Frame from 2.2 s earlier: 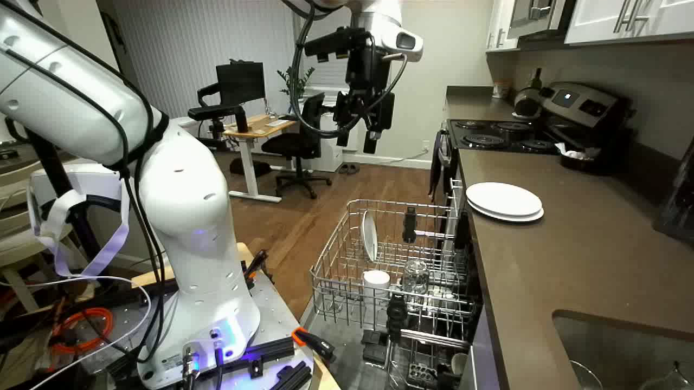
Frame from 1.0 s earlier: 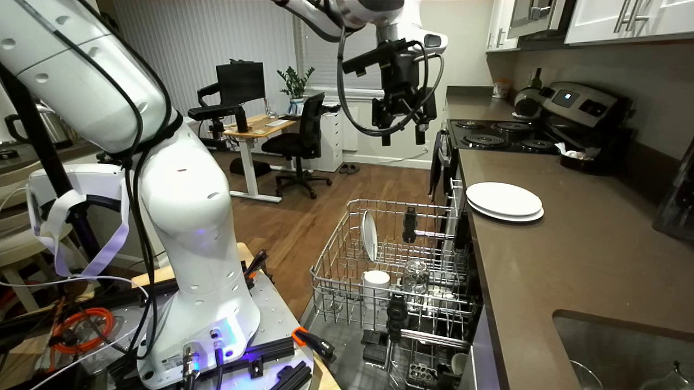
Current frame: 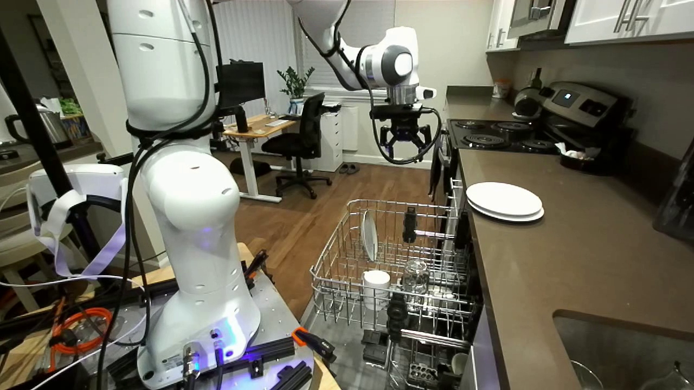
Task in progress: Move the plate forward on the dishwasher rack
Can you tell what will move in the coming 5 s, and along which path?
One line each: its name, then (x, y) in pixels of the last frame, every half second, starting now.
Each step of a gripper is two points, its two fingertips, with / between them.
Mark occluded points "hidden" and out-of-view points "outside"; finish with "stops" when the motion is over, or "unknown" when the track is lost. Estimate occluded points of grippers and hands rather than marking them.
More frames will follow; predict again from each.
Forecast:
gripper: (420, 161)/(393, 160) (419, 176)/(393, 175) (418, 184)/(393, 183) (404, 205)/(382, 203) (397, 219)/(376, 214) (401, 211)/(380, 207) (384, 199)/(363, 195) (375, 220)/(355, 215) (376, 230)/(364, 226) (374, 228)/(369, 226) (372, 223)/(369, 221)

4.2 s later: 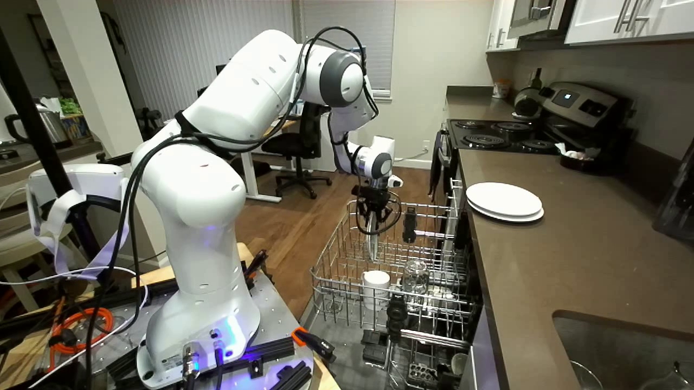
small white plate: (372, 235) (371, 228) (370, 222) (373, 214) (395, 217) (414, 219) (421, 222) (421, 226) (421, 229) (421, 232) (422, 235)
gripper: (376, 229)/(367, 226) (373, 227)/(369, 226) (371, 217)/(368, 216) (372, 203)/(368, 202) (395, 209)/(390, 209) (414, 209)/(409, 209) (421, 213)/(416, 213) (421, 216)/(416, 216) (420, 218)/(415, 218) (420, 220)/(416, 220) (422, 223)/(418, 223)

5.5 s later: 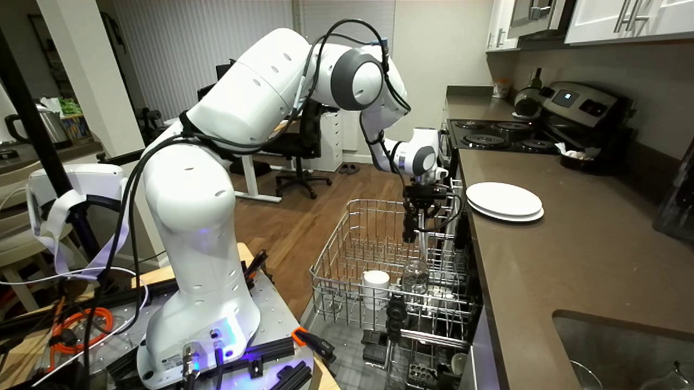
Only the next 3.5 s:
gripper: (423, 227)/(419, 227) (423, 235)/(418, 235) (424, 236)/(415, 235) (427, 234)/(406, 231) (425, 221)/(401, 218) (413, 204)/(389, 202) (395, 193)/(372, 191) (386, 190)/(362, 188)

